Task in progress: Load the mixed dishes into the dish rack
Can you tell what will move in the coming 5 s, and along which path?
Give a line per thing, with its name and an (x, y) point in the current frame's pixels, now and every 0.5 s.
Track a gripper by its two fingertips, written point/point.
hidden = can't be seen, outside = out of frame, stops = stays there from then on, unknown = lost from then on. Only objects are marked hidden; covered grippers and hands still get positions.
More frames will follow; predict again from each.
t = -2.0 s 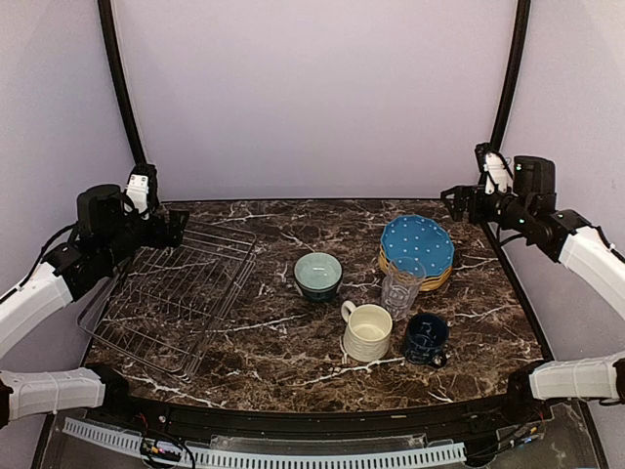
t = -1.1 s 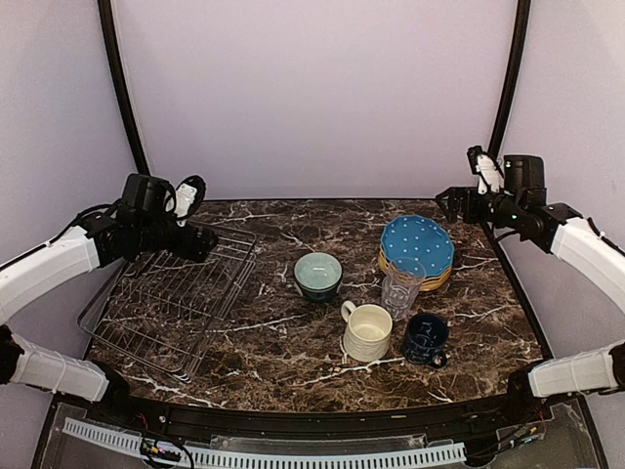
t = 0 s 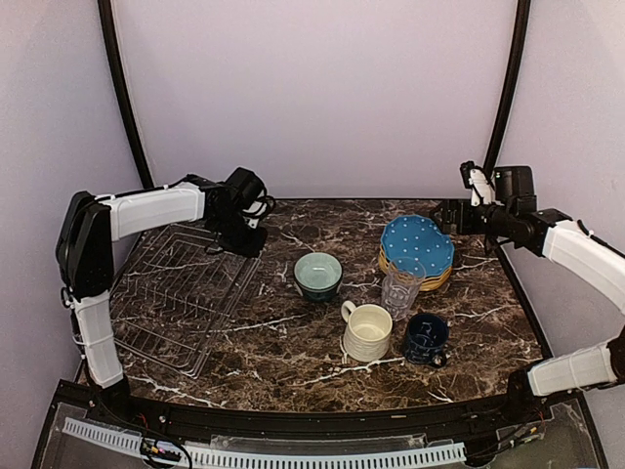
wire dish rack: (179, 292) (203, 268) (210, 269) (206, 277) stops
cream ribbed mug: (367, 331) (367, 331) (367, 331) (367, 331) (367, 331) (367, 331) (367, 332) (362, 334) (336, 319) (308, 297) (286, 280)
robot's left gripper: (257, 255)/(258, 255) (282, 231)/(282, 231) (290, 231)/(290, 231) (280, 234)/(289, 234) (265, 208)/(295, 208) (248, 214)/(278, 218) (236, 209)/(267, 215) (232, 217)/(260, 228) (262, 246)/(274, 252) (275, 242)/(276, 242) (285, 248)/(284, 248)
robot's right gripper: (431, 214)/(463, 213) (428, 220)/(459, 221) (423, 228)/(453, 230) (417, 237)/(446, 236) (401, 264)/(429, 252) (368, 334)/(383, 313) (358, 354)/(364, 337) (362, 354)/(363, 351) (327, 318)/(327, 315) (300, 305)/(300, 302) (301, 296)/(300, 293)

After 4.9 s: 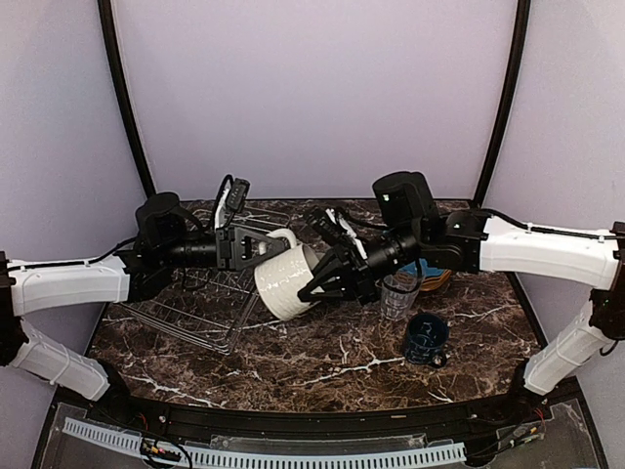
cream ribbed mug: (286, 279) (286, 282) (282, 274) (247, 249) (222, 236) (216, 240) (221, 233) (226, 234) (230, 215) (226, 224) (227, 228)
robot's left gripper: (284, 247)/(283, 247) (290, 246)/(289, 246) (287, 245)/(287, 244) (227, 216)/(231, 214) (213, 215)/(218, 214) (210, 225)/(216, 224) (213, 216)/(218, 215) (218, 227)/(223, 224) (214, 205)/(217, 201) (203, 220)/(204, 214) (205, 225)/(206, 219)
robot's right gripper: (300, 295)/(299, 292) (301, 298)/(300, 295) (303, 292)/(299, 276) (304, 275)/(308, 255) (314, 288)/(320, 268) (320, 296)/(326, 276) (319, 295)/(326, 276) (315, 298)/(324, 279) (290, 274)/(307, 250) (285, 275)/(304, 252) (277, 271)/(299, 250)

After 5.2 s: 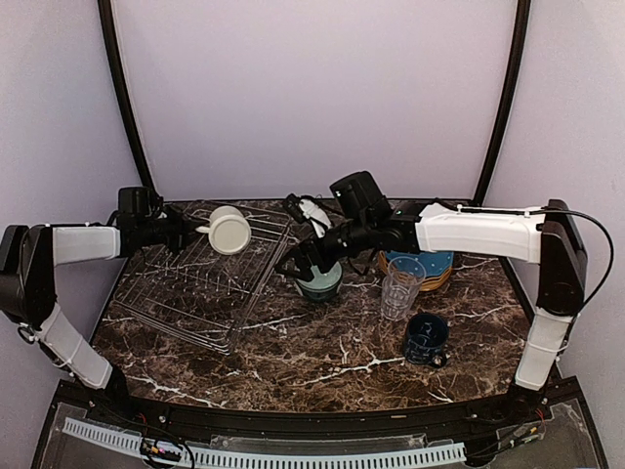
cream ribbed mug: (228, 230) (236, 230) (251, 242) (263, 250) (270, 251) (285, 241) (285, 234) (282, 235) (278, 236) (227, 231) (208, 241)
robot's left gripper: (206, 228)/(206, 221) (209, 198)/(212, 195) (234, 213)/(237, 213) (252, 226)/(253, 227) (264, 221)/(265, 223) (268, 216)/(270, 218) (274, 203)/(275, 202) (276, 204)/(277, 203) (260, 210)/(263, 207) (194, 215)/(196, 210) (186, 233)/(188, 227)
robot's right gripper: (277, 270)/(298, 250) (278, 268)/(298, 245) (295, 252)/(308, 214) (289, 270)/(290, 249) (286, 261)/(286, 260) (301, 244)/(300, 243) (302, 238)/(301, 237) (302, 238)/(301, 238) (302, 234)/(300, 232) (305, 233)/(305, 230) (310, 248)/(310, 246)

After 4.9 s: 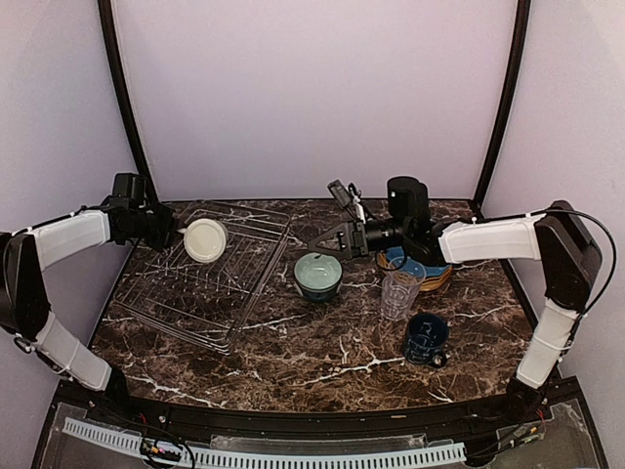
wire dish rack: (204, 276) (204, 276) (204, 276) (204, 276) (208, 275) (217, 273) (223, 272) stops
cream ribbed mug: (205, 240) (220, 238) (231, 228) (232, 228) (238, 231) (247, 234) (255, 234) (249, 221) (258, 226) (269, 241) (276, 243)
robot's left gripper: (186, 232)/(187, 226) (204, 236)/(205, 230) (210, 230)/(210, 221) (211, 228)/(210, 215) (208, 227)/(207, 222) (224, 231)/(222, 225) (232, 230)/(231, 224) (225, 216)/(223, 210) (230, 214)/(229, 208) (250, 238)/(249, 231) (251, 235)/(249, 225)

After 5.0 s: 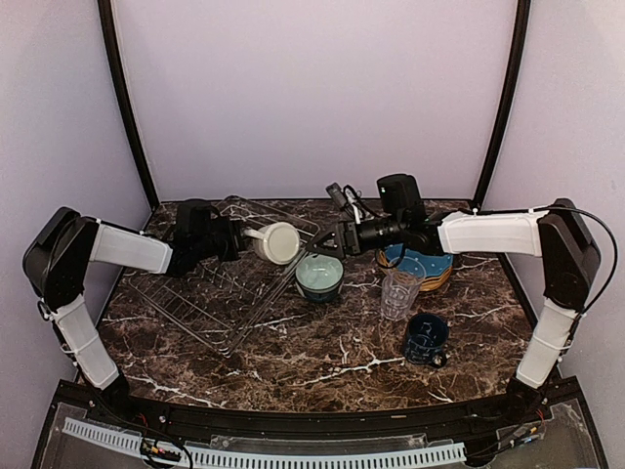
cream ribbed mug: (276, 243) (265, 237) stops
dark blue mug: (426, 340) (426, 340) (426, 340) (426, 340) (419, 341) (408, 343) (397, 345) (309, 269) (277, 240) (265, 227) (267, 231)
robot's left gripper: (251, 235)/(249, 225) (245, 233)/(242, 221) (238, 231)/(232, 211) (213, 196)/(225, 167) (189, 208)/(218, 192) (187, 213)/(216, 199) (182, 209)/(212, 200) (215, 219)/(225, 213) (237, 224)/(236, 215) (258, 229)/(251, 219) (264, 233)/(259, 223)
robot's right gripper: (308, 248)/(319, 245) (308, 248)/(319, 246) (310, 250)/(322, 248) (360, 248)/(385, 243) (401, 336)/(426, 327) (404, 351)/(417, 345) (383, 349)/(386, 347) (291, 261)/(293, 260) (269, 226)/(270, 225) stops

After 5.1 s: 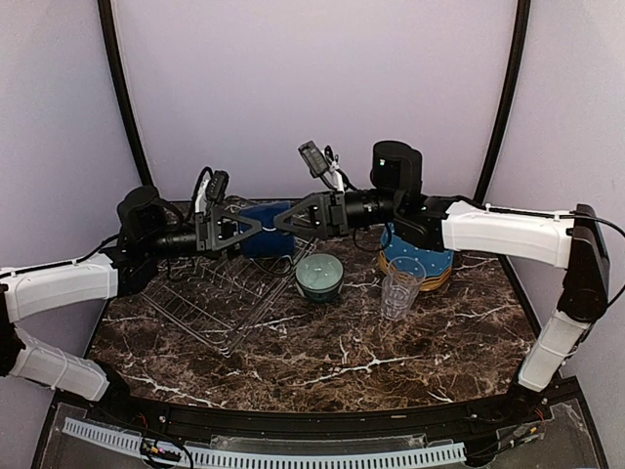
dark blue mug: (269, 233) (235, 217) (217, 224) (219, 227) (226, 226) (230, 226) (234, 227) stops
robot's left gripper: (264, 235)/(260, 225) (211, 209)/(230, 198) (194, 220)/(224, 222) (200, 223)/(229, 227) (210, 218)/(239, 221) (216, 222)/(243, 226) (226, 220)/(252, 225) (226, 219)/(253, 224) (221, 202)/(251, 207) (191, 191)/(224, 194) (196, 212)/(228, 214)
robot's right gripper: (276, 223)/(275, 221) (300, 220)/(306, 216) (304, 238)/(312, 232) (309, 244)/(317, 238) (311, 249)/(320, 244) (312, 251)/(321, 246) (311, 254)/(320, 249) (312, 257)/(324, 252) (325, 255)/(342, 249) (396, 231)/(422, 227) (413, 263)/(427, 261)

